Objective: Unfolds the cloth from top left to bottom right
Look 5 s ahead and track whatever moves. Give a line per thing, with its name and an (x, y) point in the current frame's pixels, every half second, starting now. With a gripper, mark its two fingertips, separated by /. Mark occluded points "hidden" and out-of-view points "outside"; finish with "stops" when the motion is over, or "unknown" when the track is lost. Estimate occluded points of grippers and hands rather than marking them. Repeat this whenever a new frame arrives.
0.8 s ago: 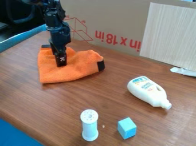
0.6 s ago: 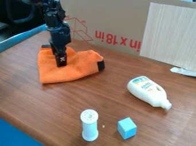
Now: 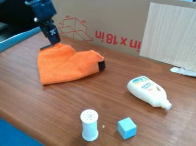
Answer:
orange cloth: (68, 64) (68, 64) (68, 64) (68, 64) (68, 65) (68, 63) (68, 62) (68, 60) (70, 62) (73, 67) (74, 73)
black robot gripper: (56, 43)/(55, 41) (51, 38)/(50, 36) (50, 45)/(49, 42) (47, 51)/(47, 48) (48, 54)/(48, 50) (49, 54)/(49, 50) (50, 54)/(50, 50) (52, 49)/(53, 46) (53, 54)/(57, 50) (54, 74)/(61, 67) (42, 90)/(57, 80)

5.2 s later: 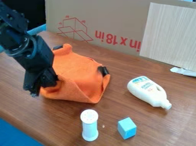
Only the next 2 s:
orange cloth: (74, 76) (72, 78) (70, 81) (67, 92) (66, 99)
black robot gripper: (36, 95)/(54, 85) (21, 105)/(45, 95) (11, 109)/(40, 101) (22, 106)/(41, 92) (29, 105)/(42, 86)

